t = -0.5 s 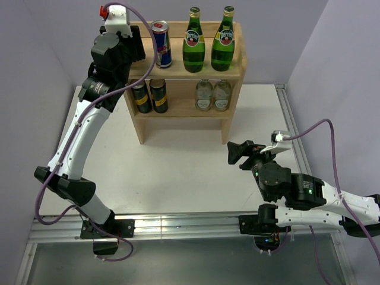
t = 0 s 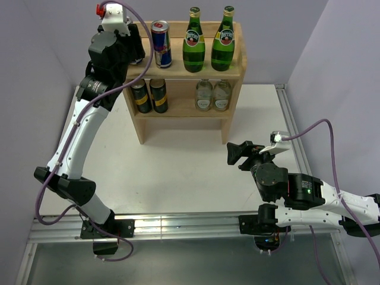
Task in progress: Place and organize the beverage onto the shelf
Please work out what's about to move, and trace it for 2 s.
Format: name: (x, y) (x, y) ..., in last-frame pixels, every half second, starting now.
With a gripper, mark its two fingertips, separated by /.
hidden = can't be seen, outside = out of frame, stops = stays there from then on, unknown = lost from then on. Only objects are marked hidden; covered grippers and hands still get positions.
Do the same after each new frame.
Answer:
robot's left gripper: (124, 37)/(140, 37) (123, 37)/(145, 36) (116, 47)/(143, 45) (127, 121)/(150, 124) (113, 122)/(136, 124)

